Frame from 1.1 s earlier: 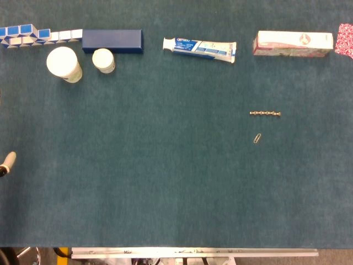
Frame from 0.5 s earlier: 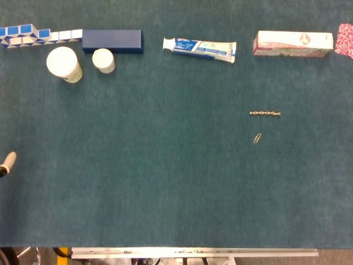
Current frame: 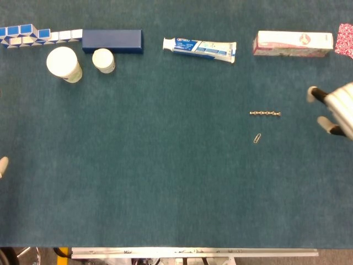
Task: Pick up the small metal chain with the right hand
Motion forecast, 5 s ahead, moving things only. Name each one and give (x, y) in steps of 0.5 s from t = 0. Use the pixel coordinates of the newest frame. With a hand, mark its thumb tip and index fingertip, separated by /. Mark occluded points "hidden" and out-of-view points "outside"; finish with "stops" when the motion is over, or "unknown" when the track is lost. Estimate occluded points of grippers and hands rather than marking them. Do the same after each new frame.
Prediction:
small metal chain: (265, 113) (265, 113) (265, 113) (265, 113) (265, 113) (265, 113) (265, 111) (266, 111) (269, 108) (271, 106) (275, 105)
right robot hand: (319, 118)/(310, 100) (279, 119)/(273, 106) (269, 114)/(266, 105) (264, 114)/(261, 107) (259, 115)/(257, 109) (254, 115)/(252, 109) (255, 114)/(254, 108) (256, 113)/(256, 108) (260, 111)/(259, 105) (261, 109)/(260, 104) (265, 108)/(264, 103)

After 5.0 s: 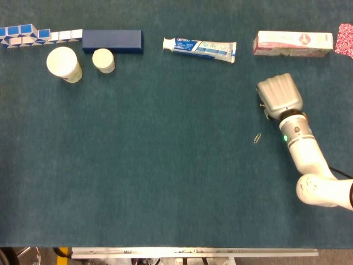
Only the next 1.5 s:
small metal chain: (275, 105) (272, 107) (269, 113) (271, 118)
right robot hand: (265, 108)/(264, 103) (262, 110)/(261, 104) (259, 114)/(258, 109) (260, 117)/(259, 112)

